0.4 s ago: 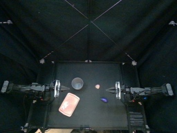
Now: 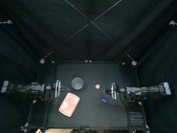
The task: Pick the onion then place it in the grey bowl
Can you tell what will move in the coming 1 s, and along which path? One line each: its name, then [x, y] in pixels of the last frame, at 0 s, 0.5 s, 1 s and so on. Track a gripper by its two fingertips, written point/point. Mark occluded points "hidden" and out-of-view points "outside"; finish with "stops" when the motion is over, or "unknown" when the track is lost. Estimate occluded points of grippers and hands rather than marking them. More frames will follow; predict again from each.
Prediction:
right gripper: [102, 91]/[102, 92] [100, 86]/[99, 92] [97, 85]/[98, 91]

